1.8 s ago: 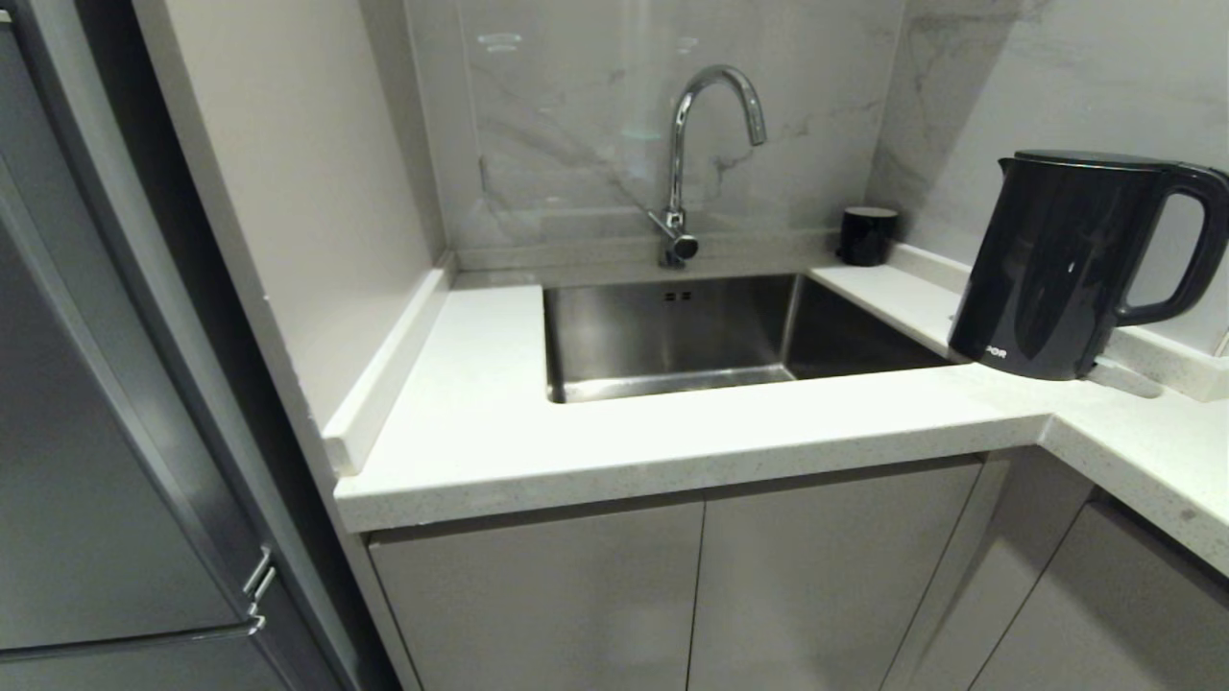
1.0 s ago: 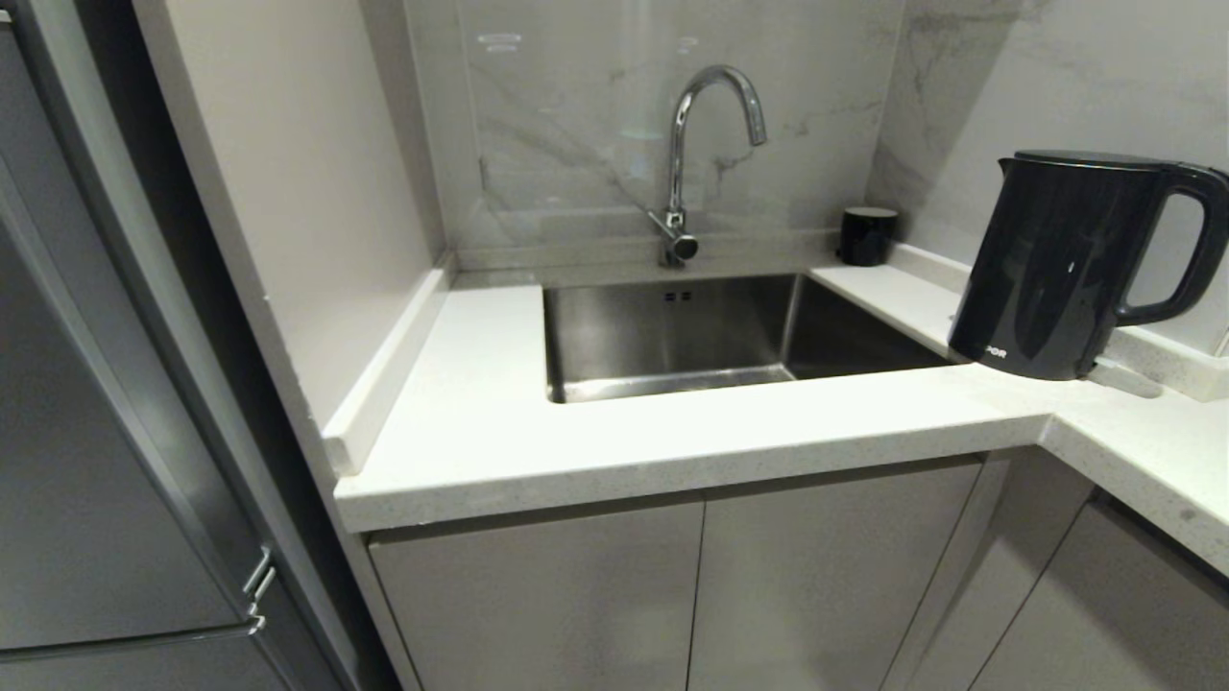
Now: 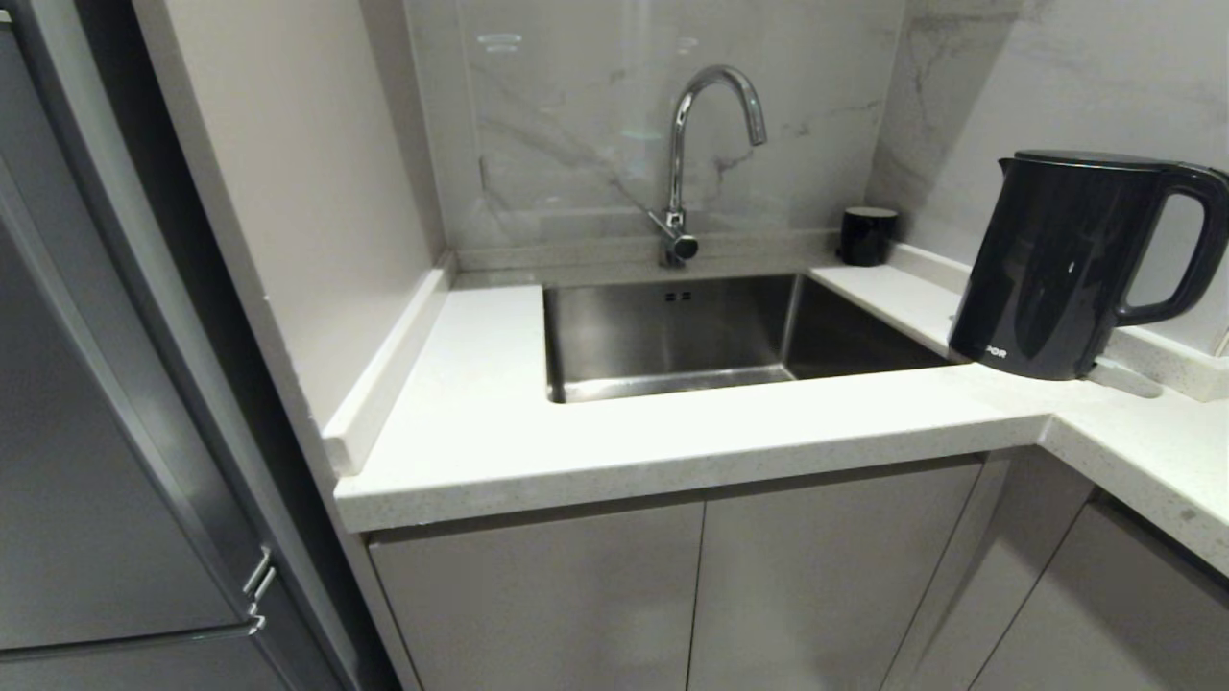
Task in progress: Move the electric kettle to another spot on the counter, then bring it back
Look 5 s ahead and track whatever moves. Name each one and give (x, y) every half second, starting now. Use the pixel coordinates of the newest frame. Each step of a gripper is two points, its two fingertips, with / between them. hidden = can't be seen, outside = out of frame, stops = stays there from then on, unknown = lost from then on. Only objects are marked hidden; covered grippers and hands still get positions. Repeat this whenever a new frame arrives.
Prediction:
black electric kettle: (1072, 265) (1055, 311) (1029, 367) (1012, 402) (995, 437) (985, 458) (979, 469) (975, 476) (975, 476) (900, 462) (797, 443)

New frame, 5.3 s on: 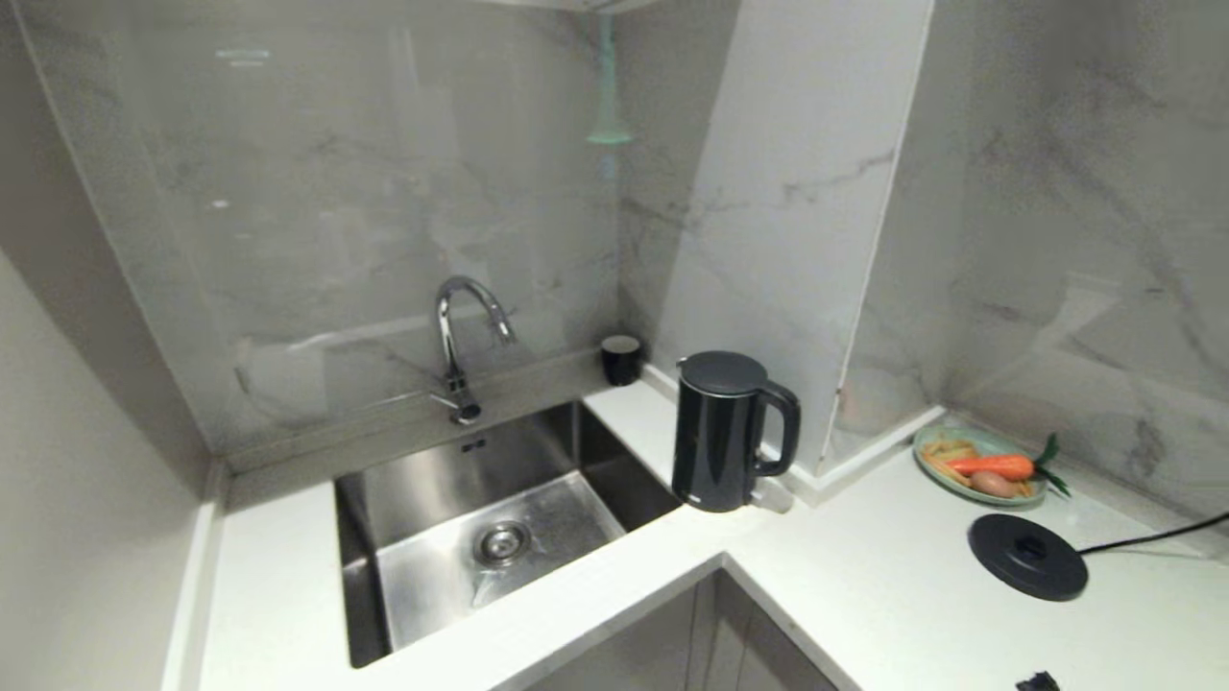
black electric kettle: (728, 430) (638, 436) (547, 442) (463, 447) stops
robot's left gripper: outside outside outside outside (13, 627)/(18, 628) (247, 387)/(251, 387) (454, 360)/(457, 361) (533, 395)/(536, 395) (556, 419)/(559, 419) (548, 430)/(588, 432) (538, 427)/(598, 429)

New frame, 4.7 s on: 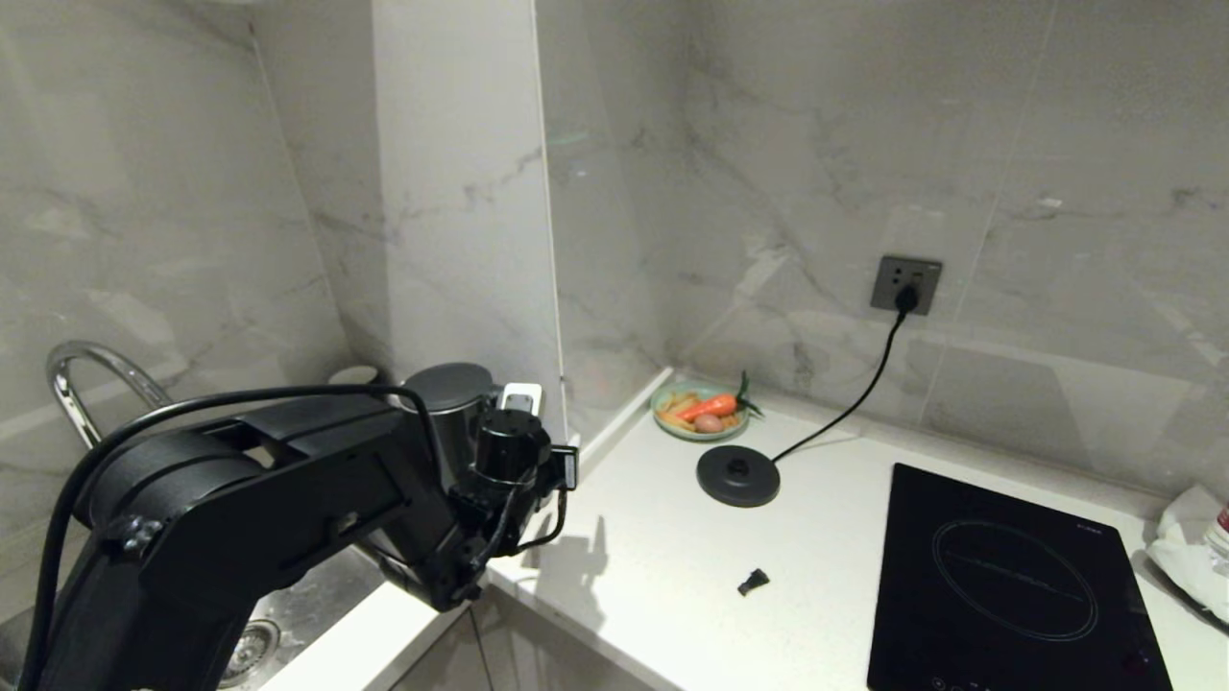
robot's left gripper: (545, 429)/(597, 431) (532, 423)/(595, 423) (529, 417)/(596, 418) (530, 408)/(596, 408) (528, 402)/(595, 401) (528, 400)/(593, 399) (524, 401)/(590, 400) (522, 399)/(585, 398) (544, 399)/(564, 399) (544, 398)/(559, 397) (537, 385)/(553, 385)

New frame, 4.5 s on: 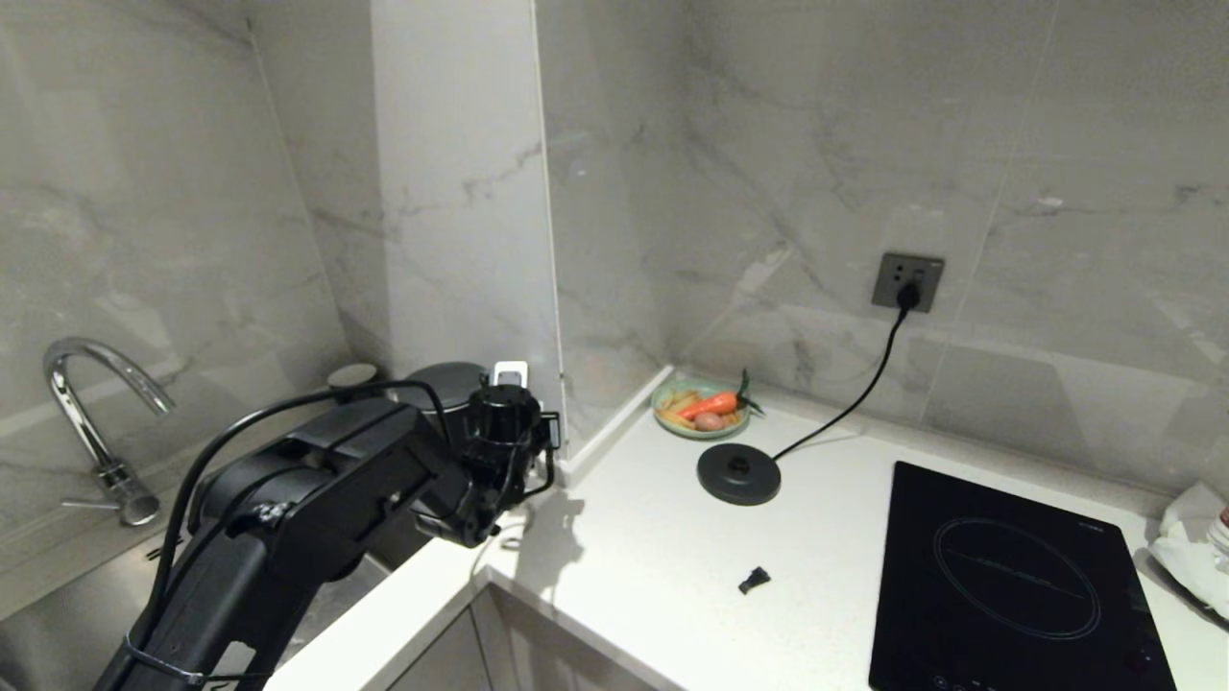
black electric kettle: (461, 443) (451, 445) (441, 446) (432, 448) (425, 449) (420, 449) (416, 448) (427, 444) (433, 446) (427, 448) (440, 436)
robot's left gripper: (543, 397)/(559, 397) (536, 383)/(552, 384) (527, 386)/(544, 386) (536, 396)/(555, 397) (537, 386)/(558, 388) (542, 385)/(563, 387) (542, 382)/(564, 384) (544, 379)/(565, 381) (550, 383)/(572, 385) (550, 385)/(572, 388) (556, 377)/(579, 380)

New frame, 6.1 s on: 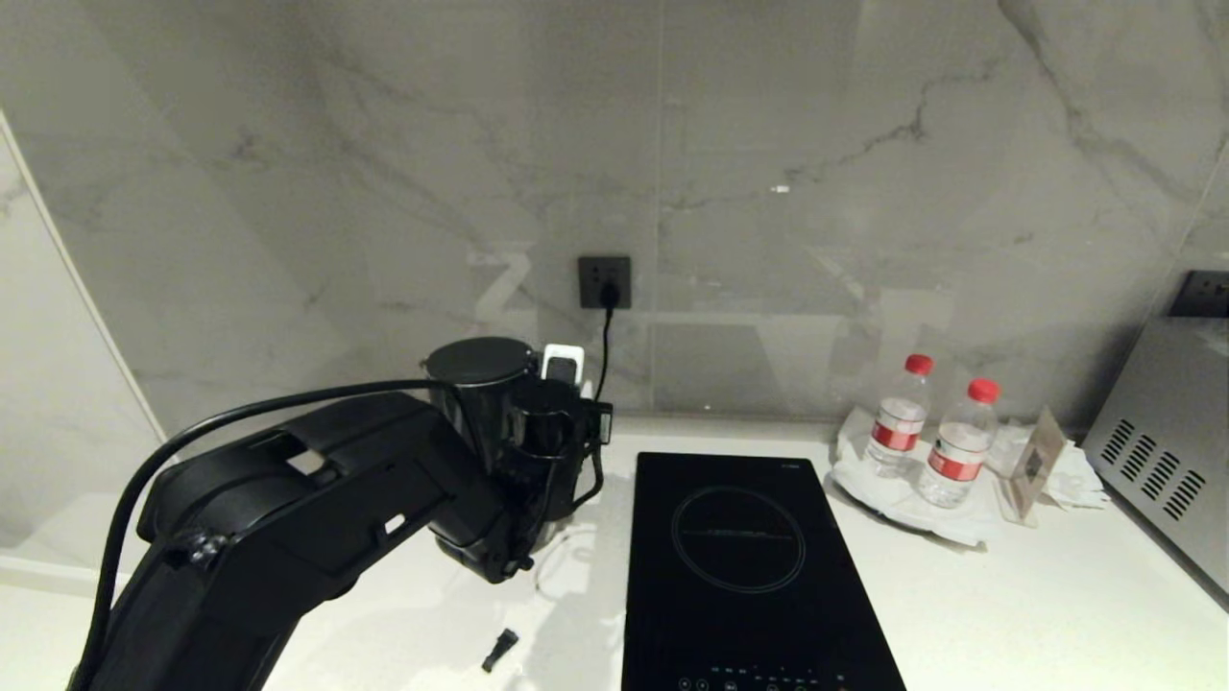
black electric kettle: (495, 426) (478, 430) (476, 436) (477, 436) (478, 436) (480, 439) (481, 442) (478, 446) stops
robot's left gripper: (585, 371)/(604, 373) (566, 379)/(584, 381) (559, 387)/(576, 388) (556, 392)/(573, 393) (562, 394)/(579, 395) (565, 397)/(582, 397) (572, 398)/(589, 398) (561, 401)/(577, 402) (560, 414)/(576, 414) (555, 421)/(584, 422) (542, 415)/(599, 417)

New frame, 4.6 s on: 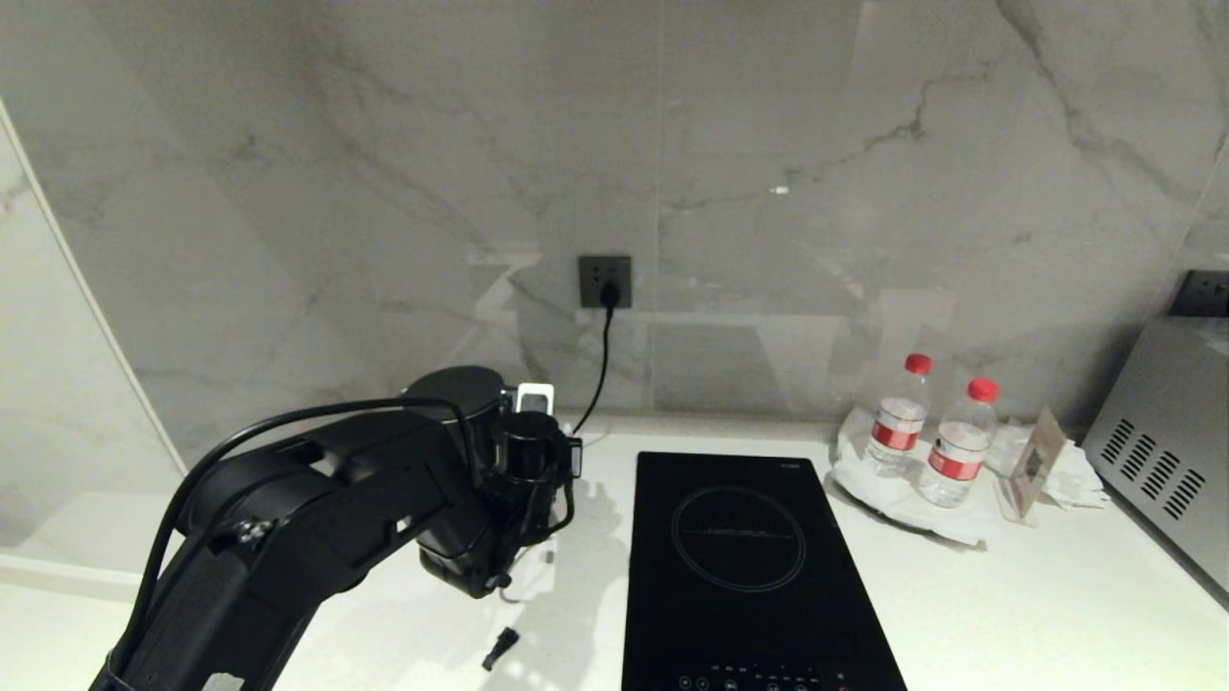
black electric kettle: (470, 451) (470, 451) (470, 451) (470, 451) (470, 451) (470, 451) (470, 451) (470, 450) (465, 443) (452, 426) (442, 415)
robot's left gripper: (552, 418)/(589, 419) (540, 417)/(600, 419) (528, 439)/(597, 443) (515, 461)/(590, 466) (512, 503)/(591, 515) (504, 526)/(569, 538) (513, 543)/(516, 543) (512, 535)/(515, 536) (515, 534)/(518, 535) (517, 525)/(520, 526) (517, 522)/(520, 523)

